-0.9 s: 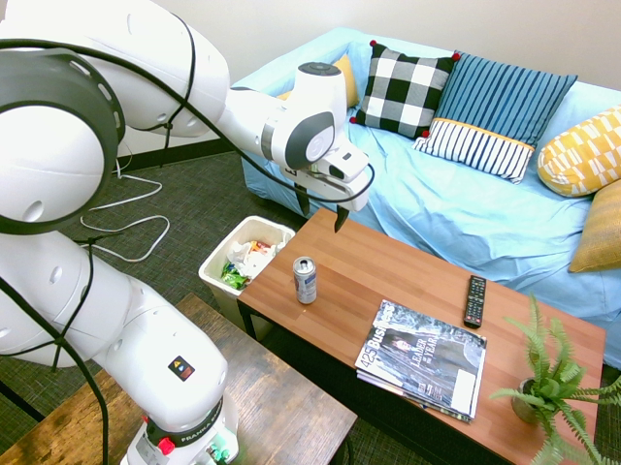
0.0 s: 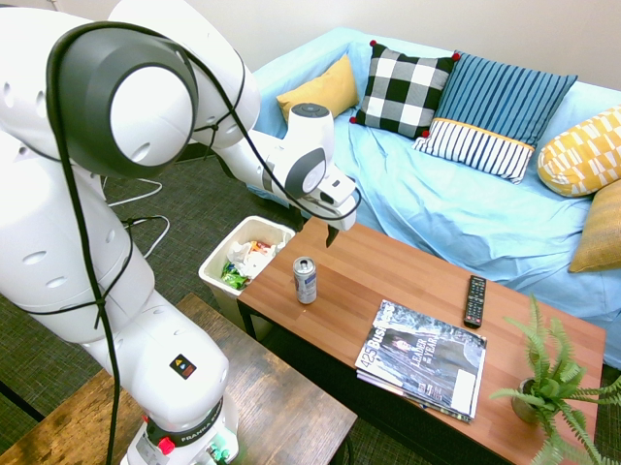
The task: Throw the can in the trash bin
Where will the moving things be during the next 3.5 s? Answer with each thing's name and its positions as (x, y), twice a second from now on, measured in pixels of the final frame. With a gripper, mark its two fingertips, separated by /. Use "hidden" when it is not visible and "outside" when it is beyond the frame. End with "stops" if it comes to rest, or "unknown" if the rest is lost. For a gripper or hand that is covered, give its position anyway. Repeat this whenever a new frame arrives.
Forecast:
silver drink can: (305, 281) (305, 281) (305, 281) (305, 281) (306, 276) (306, 256) (272, 229) (247, 226)
gripper: (329, 244)/(303, 230) (321, 262)/(296, 248) (317, 278)/(294, 263) (317, 284)/(294, 269) (314, 281)/(298, 269) (314, 258)/(302, 250) (283, 223)/(271, 219) (249, 221)/(238, 219)

